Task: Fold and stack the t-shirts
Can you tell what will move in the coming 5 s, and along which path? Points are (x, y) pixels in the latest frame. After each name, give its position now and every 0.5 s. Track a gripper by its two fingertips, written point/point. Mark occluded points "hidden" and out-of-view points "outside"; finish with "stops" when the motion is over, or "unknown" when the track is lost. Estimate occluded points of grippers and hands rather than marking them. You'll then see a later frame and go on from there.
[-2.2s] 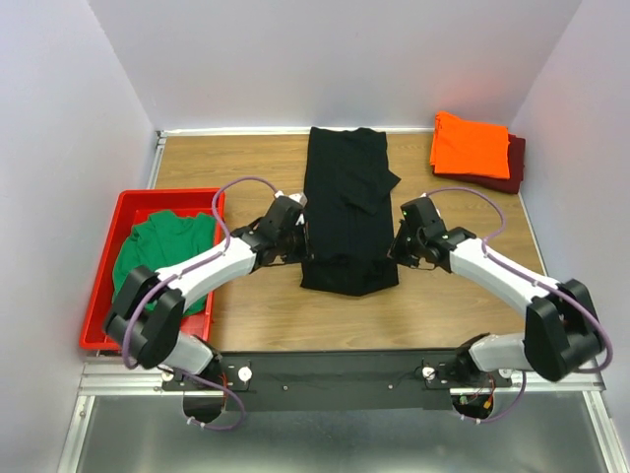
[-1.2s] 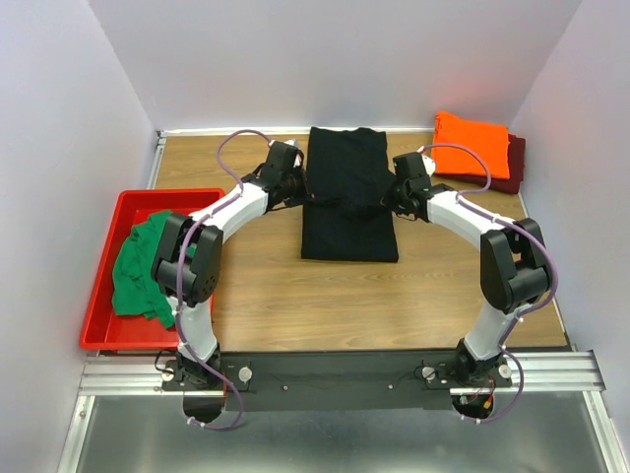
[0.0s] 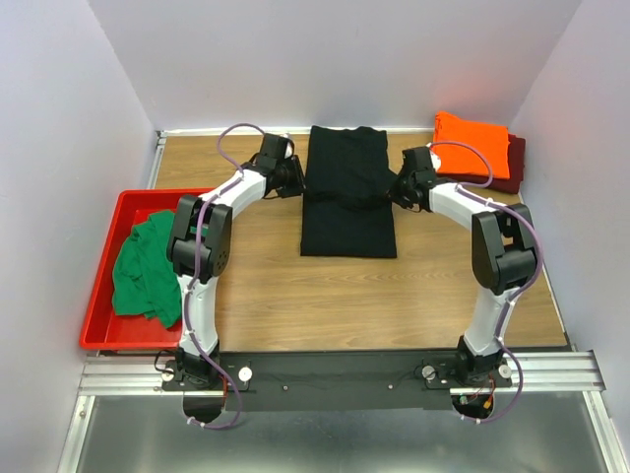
robot's left gripper: (302, 192)/(309, 190) (307, 188)/(307, 188) (332, 218)/(332, 218) (329, 222)/(329, 222) (317, 198)/(317, 198) (312, 194)/(312, 194) stops
robot's right gripper: (387, 195)/(391, 198) (379, 186)/(388, 190) (349, 203)/(357, 204) (345, 193)/(352, 194) (348, 186)/(357, 187) (355, 180)/(365, 182) (374, 194)/(378, 195) (388, 190)/(391, 191) (390, 184)/(398, 187) (370, 190)/(373, 190) (369, 193)/(371, 194)

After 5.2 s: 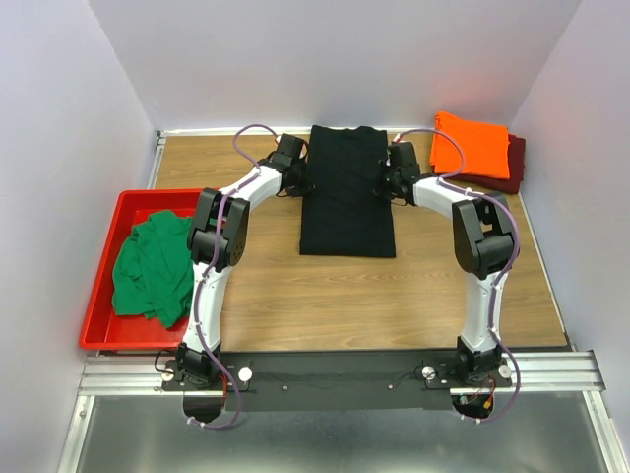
black t-shirt: (348, 193) (348, 193) (348, 193) (348, 193) (354, 197) (354, 198) (351, 204) (347, 212) (344, 220) stops
robot's left gripper: (310, 193)/(310, 193) (309, 192)/(309, 192) (305, 171)/(306, 171) (308, 228)/(308, 228) (312, 236)/(312, 236) (311, 241)/(311, 241) (312, 255)/(312, 255) (304, 272)/(304, 272) (288, 276)/(298, 275) (293, 289)/(302, 288) (297, 289)/(305, 287)
robot's right gripper: (372, 191)/(375, 192) (379, 191)/(383, 193) (382, 181)/(392, 184) (373, 222)/(381, 225) (378, 236)/(387, 240) (378, 235)/(388, 239) (372, 236)/(382, 239) (376, 257)/(387, 260) (388, 273)/(400, 276) (389, 283)/(400, 287) (388, 284)/(398, 288)

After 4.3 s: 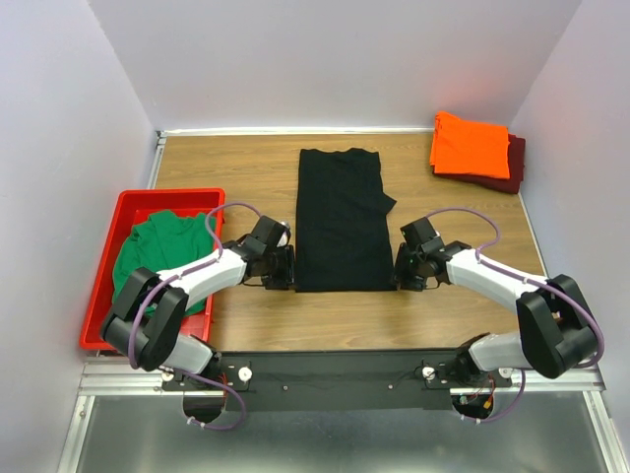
black t-shirt: (344, 222) (344, 222) (344, 222) (344, 222) (342, 235) (343, 240) (343, 233) (342, 224) (341, 206) (341, 196) (341, 196)
robot's left gripper: (291, 287)/(300, 286) (296, 289)/(305, 288) (300, 288)/(306, 287) (306, 289)/(306, 289) (305, 302)/(305, 302) (305, 311)/(305, 311) (313, 272)/(313, 272) (305, 229)/(305, 229) (310, 169)/(310, 169) (283, 162)/(289, 159) (314, 182)/(314, 182)
robot's right gripper: (390, 282)/(400, 286) (388, 284)/(398, 288) (389, 285)/(396, 288) (392, 287)/(392, 287) (395, 297)/(395, 297) (400, 295)/(400, 295) (400, 259)/(400, 259) (382, 214)/(382, 214) (375, 171)/(375, 171) (372, 161)/(389, 169) (353, 187)/(366, 191)

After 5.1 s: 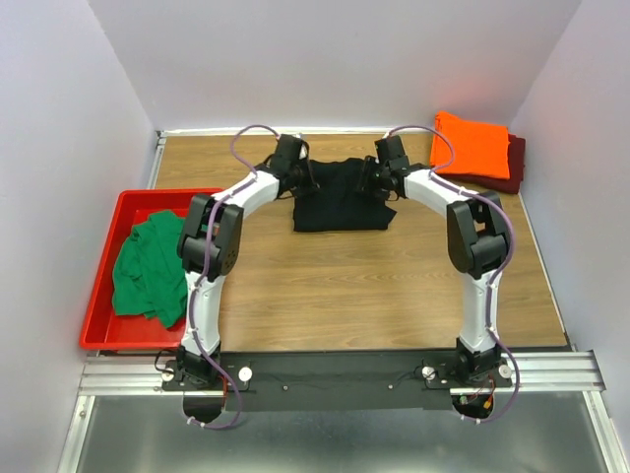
black t-shirt: (341, 196) (348, 221) (352, 245) (352, 245) (352, 245) (352, 245) (352, 245) (352, 245) (352, 244) (351, 239) (346, 227)
robot's left gripper: (318, 189)/(318, 189) (322, 237)/(322, 237) (316, 231)/(316, 231) (304, 223)/(305, 223) (304, 223)/(306, 223) (306, 218)/(308, 218) (306, 215)/(308, 214) (309, 215)/(311, 215) (311, 214)/(311, 214) (302, 206)/(302, 206) (299, 192)/(299, 192)
robot's right gripper: (355, 191)/(368, 195) (370, 227)/(382, 231) (379, 231)/(393, 235) (381, 214)/(395, 218) (382, 210)/(396, 214) (382, 210)/(396, 214) (383, 212)/(394, 216) (384, 212)/(393, 215) (389, 213)/(389, 213) (395, 205)/(395, 205) (390, 199)/(392, 199)

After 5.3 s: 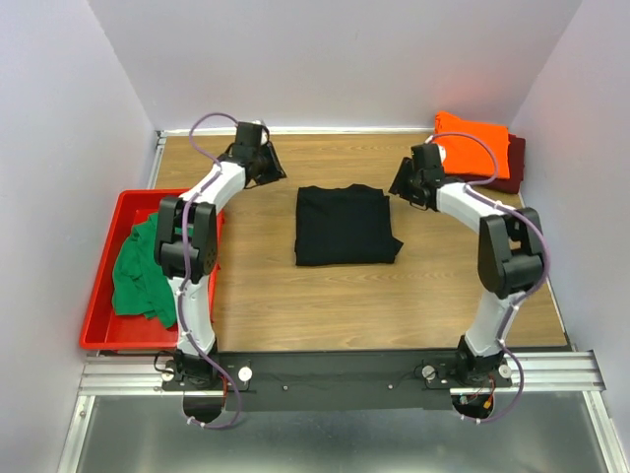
black t-shirt: (345, 226) (345, 226) (345, 226) (344, 226) (343, 226) (343, 227) (343, 229) (340, 233) (343, 231) (362, 220) (378, 199)
robot's left gripper: (280, 177)/(285, 176) (308, 208)/(308, 208) (304, 235)/(304, 235) (302, 216)/(302, 216) (350, 228)/(350, 228) (362, 253)/(362, 253) (362, 253)/(362, 253) (363, 251)/(363, 251) (350, 237)/(350, 237) (322, 209)/(322, 209) (305, 206)/(305, 206)
robot's right gripper: (390, 189)/(406, 196) (376, 220)/(384, 223) (378, 239)/(384, 242) (380, 230)/(393, 237) (384, 227)/(404, 236) (377, 225)/(394, 234) (368, 223)/(380, 229) (372, 226)/(372, 226) (377, 226)/(377, 226) (398, 211)/(398, 211) (417, 181)/(417, 181)

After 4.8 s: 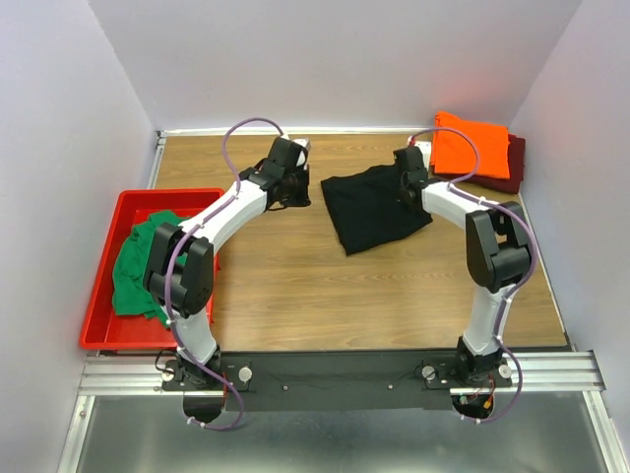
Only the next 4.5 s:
black t-shirt: (374, 208) (385, 186) (416, 160) (432, 151) (440, 144) (454, 137) (464, 138) (470, 143) (474, 144) (476, 145)
robot's left gripper: (309, 203)/(309, 203) (301, 205)/(301, 205) (297, 211)/(297, 211) (298, 211)/(298, 211) (298, 211)/(298, 211) (299, 213)/(299, 213) (299, 213)/(299, 213) (300, 216)/(300, 216) (302, 216)/(302, 216) (298, 199)/(298, 199)
robot's right gripper: (411, 193)/(411, 193) (420, 161)/(420, 161) (445, 128)/(445, 128) (458, 114)/(458, 114) (464, 110)/(464, 110) (479, 100)/(479, 100) (494, 98)/(494, 98) (521, 114)/(521, 114) (497, 121)/(528, 128) (423, 134)/(454, 144)

